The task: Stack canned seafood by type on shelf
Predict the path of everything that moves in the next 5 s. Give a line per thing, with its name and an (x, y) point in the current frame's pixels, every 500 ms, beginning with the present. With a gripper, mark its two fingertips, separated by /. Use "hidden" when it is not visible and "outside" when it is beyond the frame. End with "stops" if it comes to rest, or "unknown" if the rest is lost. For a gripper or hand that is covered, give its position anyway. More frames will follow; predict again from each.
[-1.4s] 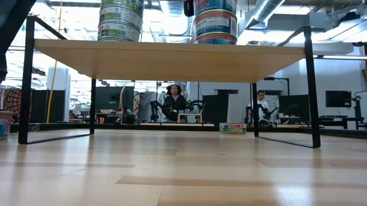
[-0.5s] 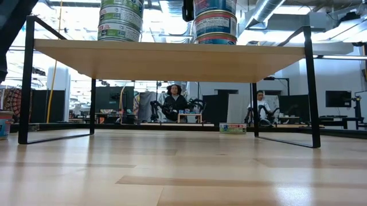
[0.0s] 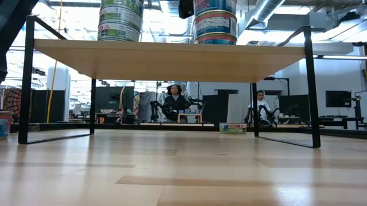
robot's left gripper: (212, 4)/outside (214, 7)/outside (211, 8)/outside outside outside outside outside outside outside outside outside

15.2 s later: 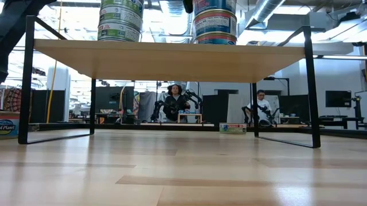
blue Wild Planet can: (5, 125) (5, 125) (5, 125) (5, 125) (5, 125) (5, 125) (5, 125) (4, 121) (3, 115) (0, 113) (0, 114)
robot's left gripper: outside outside outside (45, 10)/outside outside outside outside outside outside outside outside

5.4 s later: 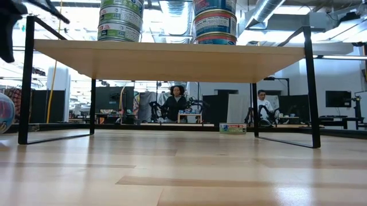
robot's left gripper: (12, 59)/outside (7, 91)/outside outside outside outside outside outside outside outside outside outside

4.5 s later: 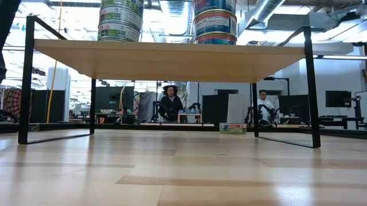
robot's left gripper: outside outside outside outside outside outside outside (177, 19)/(176, 8) (167, 30)/(168, 24) (146, 36)/(150, 31) (121, 50)/(131, 48)
robot's right gripper: outside outside outside outside outside outside outside (279, 15)/(291, 22) (261, 35)/(270, 38) (248, 62)/(256, 64) (246, 85)/(254, 88)

